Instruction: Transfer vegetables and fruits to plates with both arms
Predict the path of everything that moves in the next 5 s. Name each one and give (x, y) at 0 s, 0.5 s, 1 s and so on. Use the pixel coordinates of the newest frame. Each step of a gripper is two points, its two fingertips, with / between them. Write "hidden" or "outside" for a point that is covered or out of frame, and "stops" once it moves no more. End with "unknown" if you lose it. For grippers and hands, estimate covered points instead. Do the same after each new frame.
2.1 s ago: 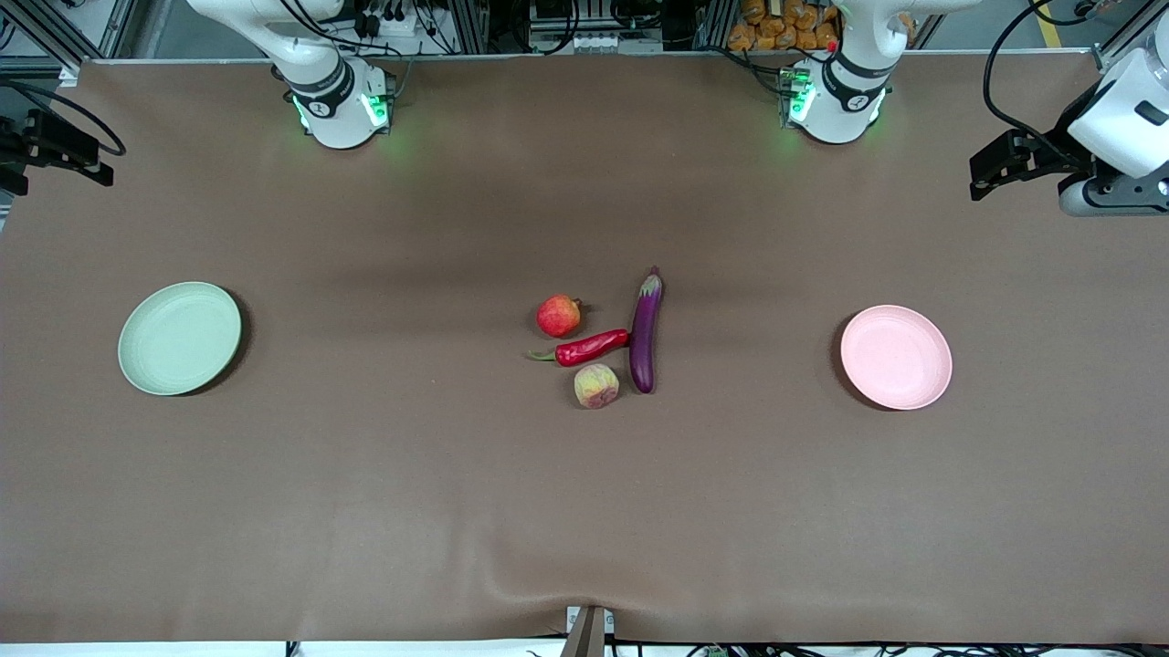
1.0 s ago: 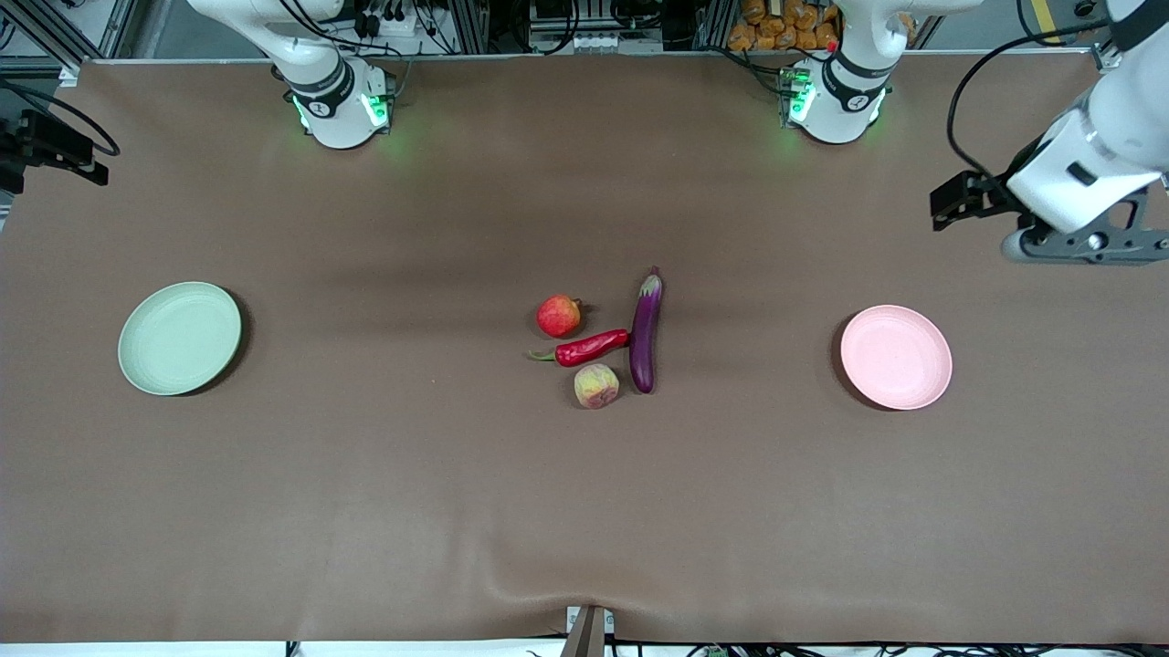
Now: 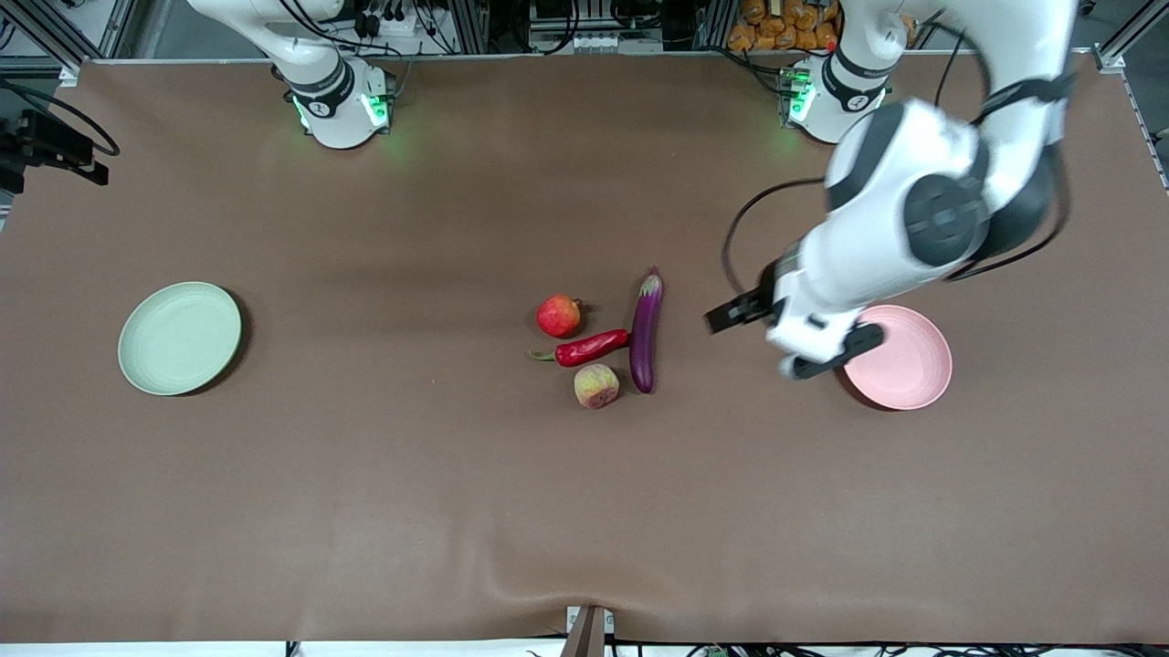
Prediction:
purple eggplant: (645, 332) (645, 332) (645, 332) (645, 332) (642, 331) (646, 328) (695, 317) (815, 307) (914, 336) (925, 355) (908, 355)
robot's left gripper: (713, 325)/(767, 301) (645, 386)/(686, 354) (627, 379)/(671, 358) (626, 365)/(671, 351) (628, 366)/(671, 353) (639, 366)/(659, 361) (683, 358)/(703, 352) (813, 351)/(837, 348) (911, 378)/(936, 378) (929, 402)/(950, 400) (899, 393)/(920, 392)
robot's right gripper: (26, 185)/(105, 177) (25, 185)/(104, 177) (26, 185)/(104, 177) (26, 185)/(105, 177) (26, 185)/(105, 177) (28, 188)/(106, 180) (85, 238)/(154, 229) (184, 258)/(248, 255) (384, 259)/(438, 276) (509, 273)/(554, 298) (522, 307)/(561, 335)

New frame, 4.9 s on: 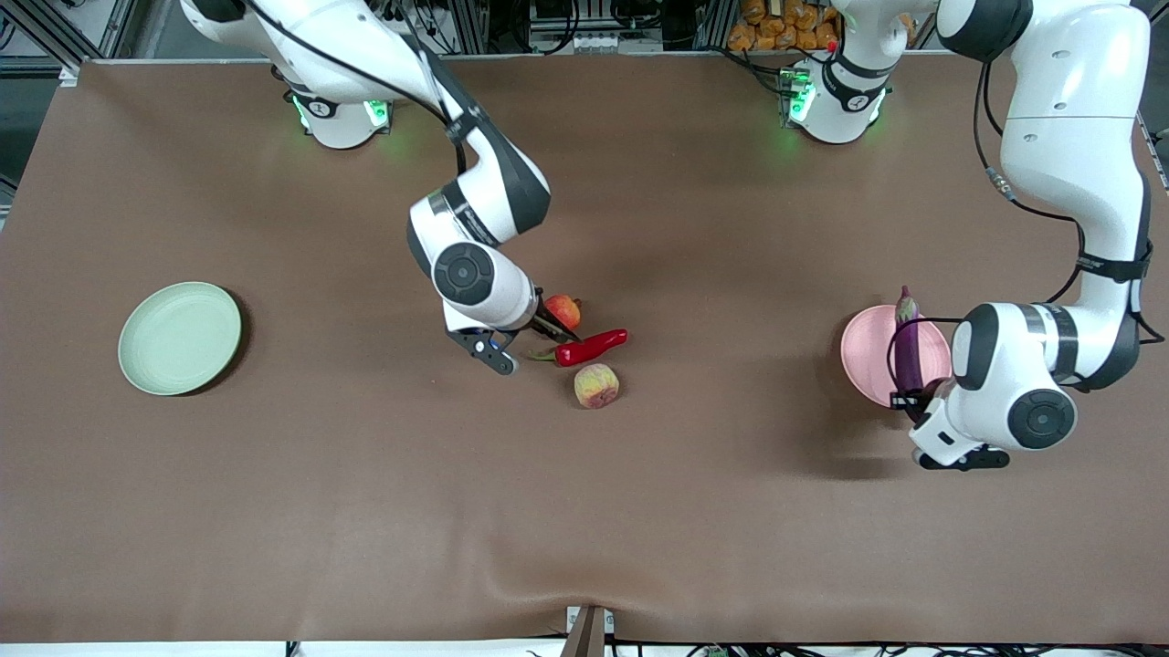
red pomegranate: (559, 316) (559, 316) (548, 312) (491, 297) (311, 285) (157, 296) (145, 315) (169, 309) (166, 310) hidden hidden
red chili pepper: (586, 347) (586, 347) (586, 347) (586, 347) (586, 347) (586, 347) (586, 347) (586, 347) (586, 348) (586, 330) (621, 325)
robot's left gripper: (902, 397)/(923, 396) (901, 391)/(924, 390) (890, 399)/(944, 398) (868, 410)/(925, 407) (734, 391)/(784, 371) (596, 354)/(636, 323) (564, 359)/(584, 319) (563, 377)/(572, 335) (565, 376)/(572, 339) (562, 354)/(566, 334) (581, 320)/(593, 300)
robot's right gripper: (518, 302)/(558, 330) (532, 308)/(570, 335) (538, 307)/(568, 329) (473, 291)/(506, 313) (279, 287)/(321, 297) (129, 304)/(170, 301) (123, 324)/(160, 318) (124, 320)/(169, 311) (142, 301)/(188, 303) (195, 283)/(241, 297) (308, 276)/(352, 305)

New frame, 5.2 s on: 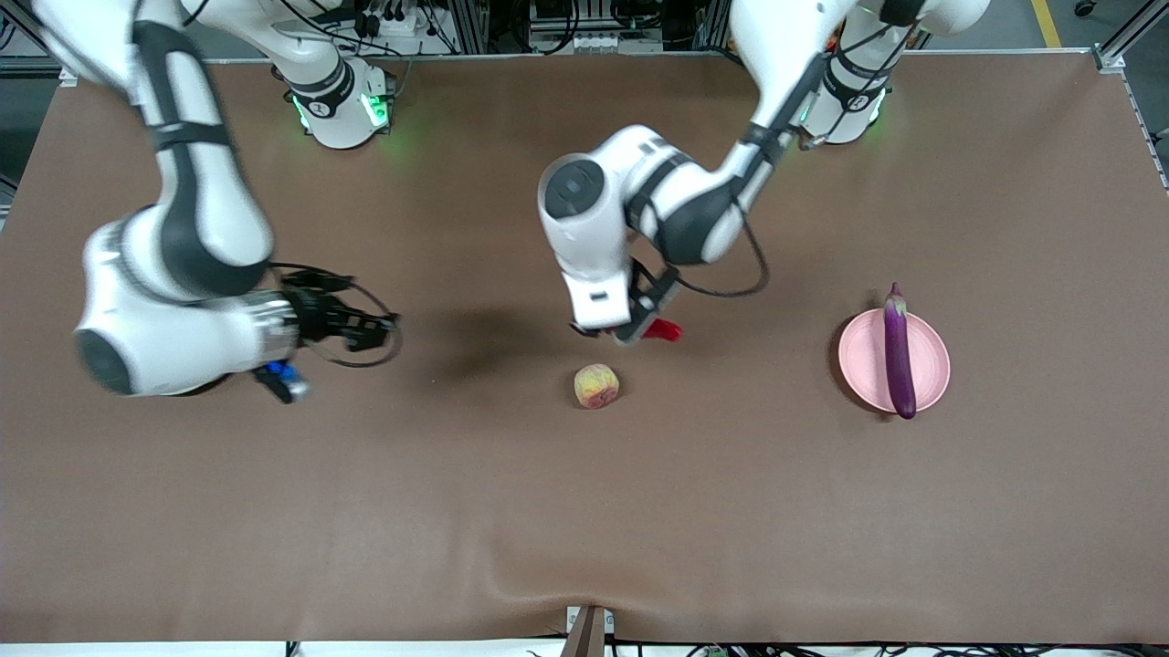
red chili pepper: (637, 327) (759, 361) hidden hidden hidden hidden (870, 356) stops
yellow-pink peach: (595, 385) (595, 385) (595, 385) (595, 385) (577, 376) (532, 355) (466, 337) (342, 330) (218, 322) (195, 341) (190, 352)
robot's left gripper: (606, 330)/(622, 311) (723, 347)/(745, 336) (819, 337)/(844, 334) (852, 317)/(877, 318) (860, 321)/(888, 324) (850, 327)/(904, 334) (882, 337)/(946, 341) (882, 337)/(945, 340) (882, 337)/(945, 340) (882, 337)/(945, 340) (893, 341)/(958, 342)
robot's right gripper: (357, 282)/(398, 317) (497, 302)/(525, 346) (539, 341)/(553, 388) (566, 357)/(578, 399) (581, 367)/(592, 407) (574, 369)/(583, 400) (428, 321)/(455, 347) (236, 310)/(271, 320) (161, 324)/(195, 326) (160, 329)/(204, 331) (139, 316)/(190, 314)

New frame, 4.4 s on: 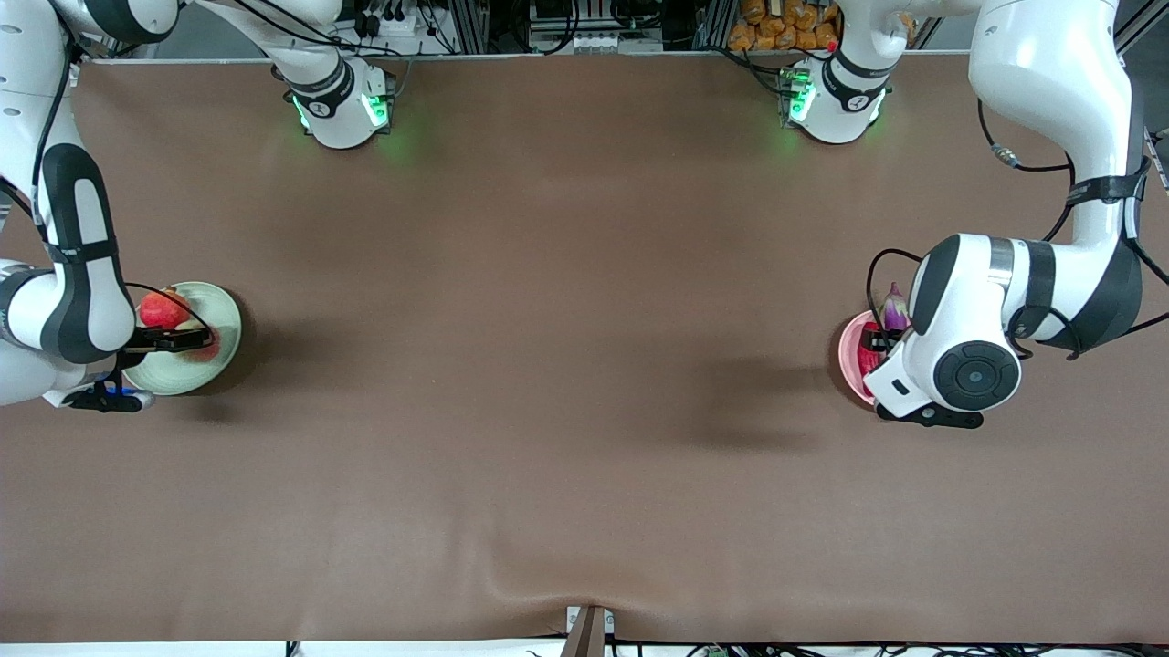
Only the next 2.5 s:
yellow-pink peach: (195, 339) (191, 351) (186, 362) stops
robot's left gripper: (882, 337)/(945, 340) (887, 340)/(952, 342) (964, 295)/(1037, 295) (963, 221)/(1042, 227) (967, 201)/(1047, 207) (968, 187)/(1047, 193)
robot's right gripper: (162, 330)/(202, 332) (143, 317)/(193, 315) (97, 330)/(158, 322) (26, 258)/(101, 246) (30, 215)/(107, 205) (42, 196)/(120, 187)

